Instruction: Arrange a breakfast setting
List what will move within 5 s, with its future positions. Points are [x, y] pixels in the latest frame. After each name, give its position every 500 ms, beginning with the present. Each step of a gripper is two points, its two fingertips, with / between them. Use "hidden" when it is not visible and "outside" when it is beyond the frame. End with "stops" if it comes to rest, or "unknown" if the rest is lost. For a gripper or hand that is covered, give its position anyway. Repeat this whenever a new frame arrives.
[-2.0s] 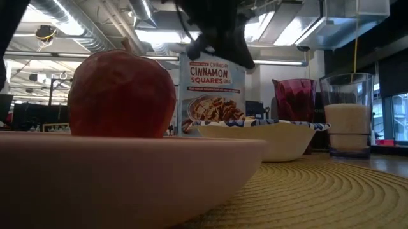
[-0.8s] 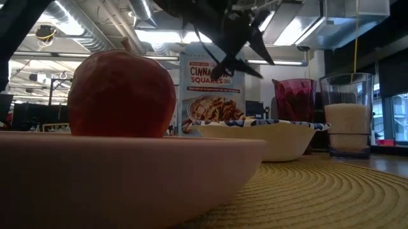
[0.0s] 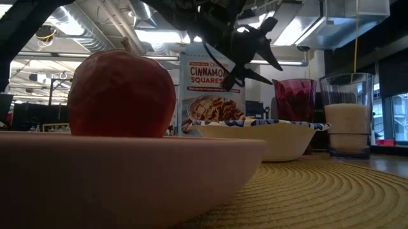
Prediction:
wooden spoon: [291, 112] [291, 112] [292, 113] [293, 113] [294, 114] [294, 111] [293, 101] [292, 91] [272, 71] [241, 45] [210, 19]
robot's left gripper: [281, 69]/[272, 81] [281, 69]/[275, 78] [284, 74]/[278, 83] [288, 76]/[283, 85] [283, 84]/[281, 86] [281, 84]/[281, 84] [283, 80]/[283, 80] [284, 64]/[284, 64] [282, 38]/[282, 38] outside outside

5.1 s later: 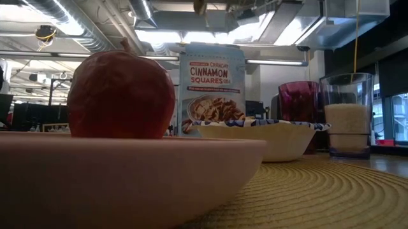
wooden spoon: [203, 14] [183, 31] [173, 51] [174, 74] [175, 97] [175, 110] [174, 121] [175, 125] [177, 129] [178, 132] hidden
robot's left gripper: outside [184, 15]/[184, 15] [178, 36]/[178, 36] [178, 88]/[178, 88] [182, 88]/[182, 88] [185, 107]/[185, 107] [185, 107]/[185, 107] [178, 128]/[178, 128] [187, 120]/[187, 120] [186, 119]/[186, 119] [186, 137]/[186, 137]

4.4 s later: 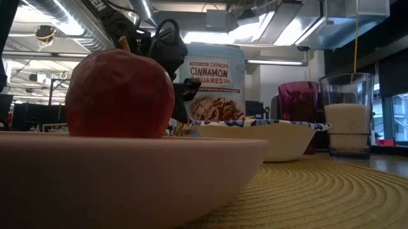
robot's left gripper: [186, 119]/[186, 119] [186, 135]/[185, 135] [190, 137]/[190, 137] [190, 140]/[187, 142] [191, 143]/[185, 146] [185, 133]/[181, 134] [169, 143]/[169, 143] [178, 139]/[178, 139] [173, 143]/[173, 143] stops

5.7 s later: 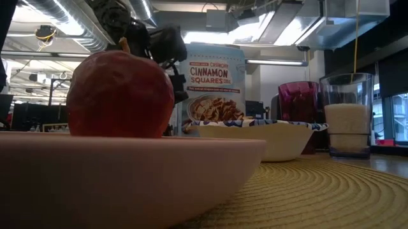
white bowl with blue patterned rim: [257, 139] [265, 140] stops
robot's left gripper: [168, 145]/[168, 145] [182, 153]/[182, 153] [186, 150]/[186, 150] [192, 147]/[192, 147] [194, 143]/[194, 143] [188, 90]/[188, 90] outside outside outside outside outside

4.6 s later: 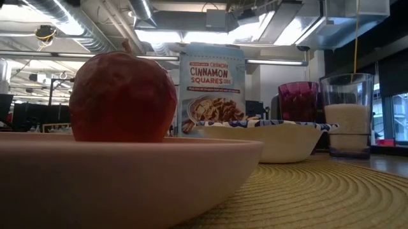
robot's left gripper: outside outside outside outside [90, 21]/[90, 21] [82, 33]/[82, 33] [82, 35]/[82, 35] [83, 36]/[83, 36] [84, 36]/[84, 36] stops
robot's right gripper: outside outside outside outside outside [351, 16]/[351, 16] [340, 29]/[340, 29] [375, 0]/[375, 0] [351, 33]/[351, 33] [354, 37]/[354, 37] [354, 37]/[354, 37]

